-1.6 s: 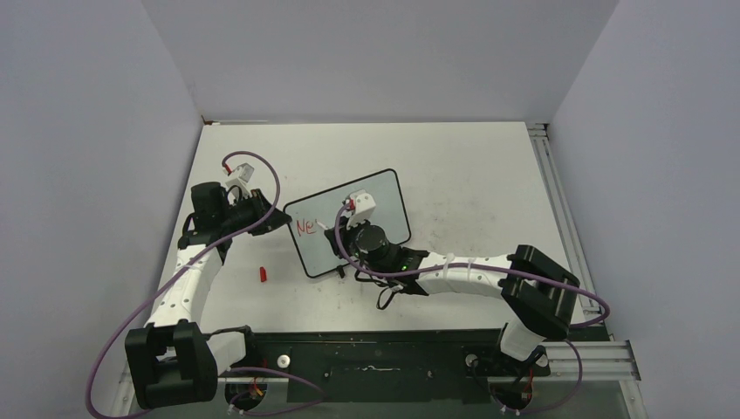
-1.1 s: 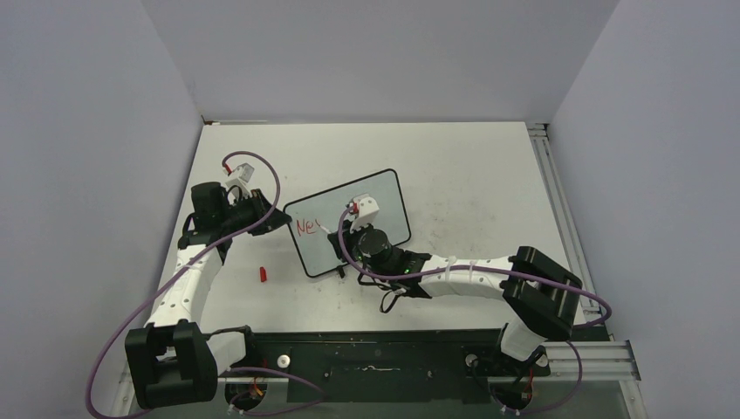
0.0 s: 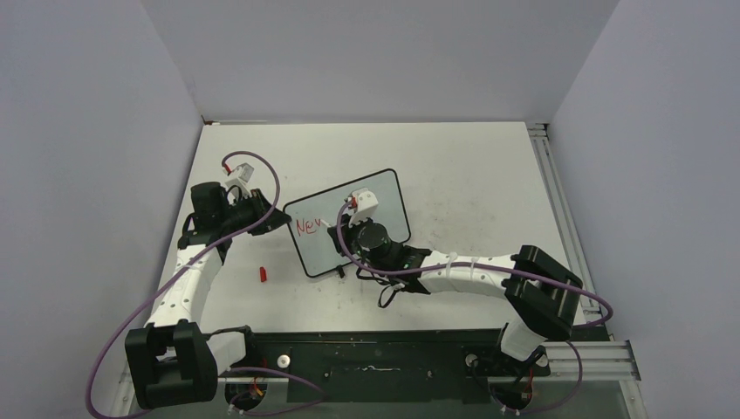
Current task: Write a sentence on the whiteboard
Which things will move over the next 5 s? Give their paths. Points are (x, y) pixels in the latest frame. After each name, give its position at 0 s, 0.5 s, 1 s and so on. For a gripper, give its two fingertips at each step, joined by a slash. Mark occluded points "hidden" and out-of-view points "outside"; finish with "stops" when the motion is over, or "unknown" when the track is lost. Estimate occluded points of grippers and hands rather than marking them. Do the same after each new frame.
white marker with red tip: (331, 230) (331, 229) (336, 233) (337, 234) (336, 230) (336, 227) (341, 221) (346, 216) (346, 216) (347, 221) (351, 230)
robot's right gripper: (331, 228)/(335, 226) (331, 226)/(335, 224) (336, 231)/(341, 229) (337, 232)/(342, 230) (336, 228)/(341, 226) (336, 223)/(341, 221) (342, 214)/(347, 213) (347, 213)/(352, 211) (346, 214)/(350, 212) (346, 217)/(351, 215) (350, 231)/(354, 230)

